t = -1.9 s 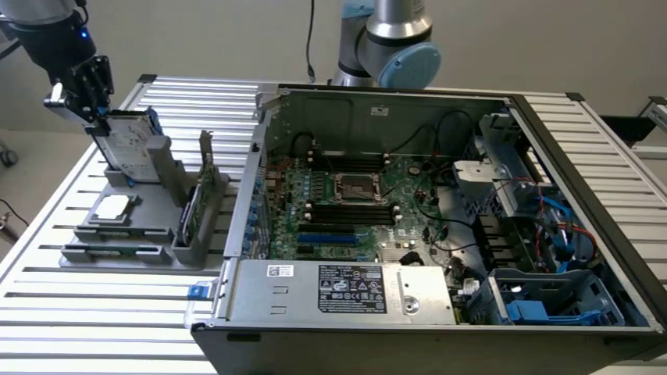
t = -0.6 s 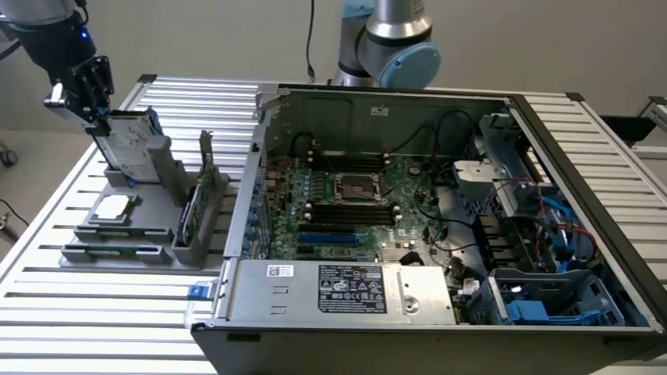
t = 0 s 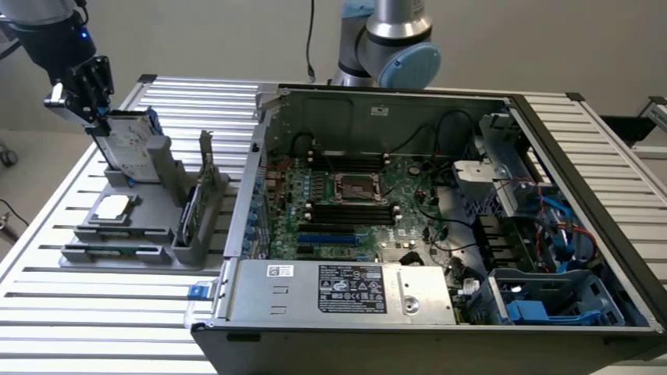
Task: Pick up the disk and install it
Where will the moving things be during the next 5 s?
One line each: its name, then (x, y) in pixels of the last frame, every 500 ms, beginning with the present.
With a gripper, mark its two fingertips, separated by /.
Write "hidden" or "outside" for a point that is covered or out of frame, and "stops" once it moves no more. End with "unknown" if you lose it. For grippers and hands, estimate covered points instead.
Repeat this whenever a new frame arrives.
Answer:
hard disk in blue caddy: (134, 149) (134, 149) (134, 148) (133, 146) (130, 137) (126, 128) (123, 118) (124, 107) (129, 94) (135, 82) (143, 67)
gripper: (111, 127)/(105, 137) (111, 127)/(105, 137) (111, 127)/(105, 137) (110, 125)/(104, 134) (107, 118)/(101, 128) (103, 108)/(97, 117) (98, 96)/(92, 105) (98, 83)/(91, 92) (103, 69)/(96, 78) (111, 54)/(104, 63) (119, 39)/(112, 48)

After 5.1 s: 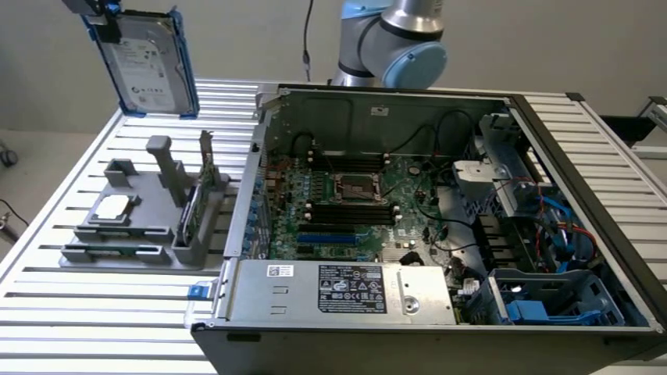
hard disk in blue caddy: (145, 65) (157, 59) (172, 57) (187, 57) (203, 56) (220, 55) (237, 54) (254, 52) (264, 56) (272, 62) (281, 67)
gripper: (121, 36)/(114, 45) (134, 29)/(128, 37) (150, 29)/(144, 37) (165, 29)/(160, 37) (181, 26)/(176, 35) (197, 23)/(192, 32) (213, 20)/(210, 28) (230, 19)/(227, 27) (246, 20)/(244, 29) (255, 26)/(252, 35) (258, 33)/(256, 43)

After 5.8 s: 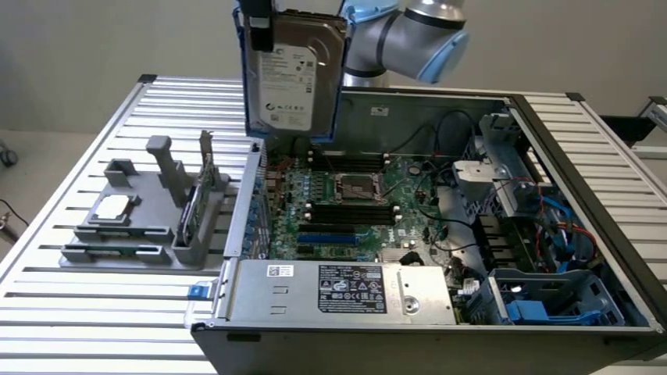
hard disk in blue caddy: (294, 76) (306, 84) (319, 92) (331, 99) (347, 108) (364, 116) (381, 124) (399, 133) (419, 143) (439, 152) (459, 162)
gripper: (269, 44)/(267, 55) (278, 52)/(276, 63) (289, 59)/(288, 71) (303, 66)/(302, 79) (318, 73)/(319, 87) (334, 81)/(335, 95) (351, 89)/(353, 104) (369, 98)/(372, 114) (388, 106)/(392, 123) (407, 116)/(412, 134) (427, 126)/(434, 145)

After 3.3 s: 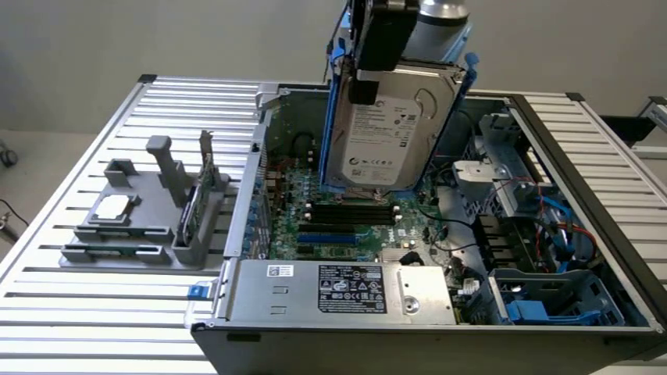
hard disk in blue caddy: (391, 129) (411, 139) (431, 148) (451, 158) (472, 168) (495, 178) (518, 188) (541, 197) (563, 202) (584, 207) (606, 212)
gripper: (362, 94)/(364, 110) (380, 103)/(384, 119) (399, 112)/(404, 130) (419, 122)/(425, 140) (441, 132)/(448, 152) (463, 142)/(472, 164) (487, 154)/(498, 176) (514, 164)/(528, 187) (545, 170)/(560, 195) (575, 175)/(592, 200) (603, 179)/(623, 204)

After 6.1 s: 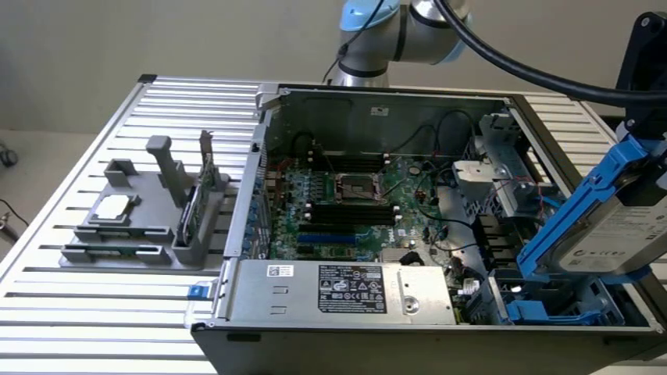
hard disk in blue caddy: (624, 217) (624, 217) (624, 217) (623, 218) (619, 222) (616, 224) (614, 225) (611, 227) (607, 230) (602, 233) (599, 236)
gripper: (614, 184)/(633, 208) (614, 184)/(633, 208) (614, 184)/(633, 208) (613, 184)/(631, 209) (608, 190)/(626, 214) (607, 191)/(624, 215) (604, 192)/(622, 217) (601, 195)/(619, 219) (596, 197)/(613, 222) (592, 200)/(609, 224) (591, 204)/(607, 229)

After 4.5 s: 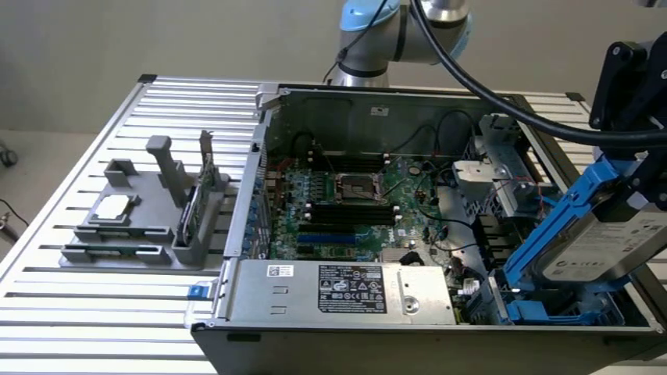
hard disk in blue caddy: (602, 233) (599, 236) (596, 239) (593, 242) (590, 244) (587, 246) (585, 246) (584, 246) stops
gripper: (592, 200)/(609, 224) (591, 204)/(607, 229) (586, 207)/(602, 231) (584, 209)/(600, 233) (581, 212)/(596, 236) (578, 213)/(593, 237) (576, 213)/(590, 237) stops

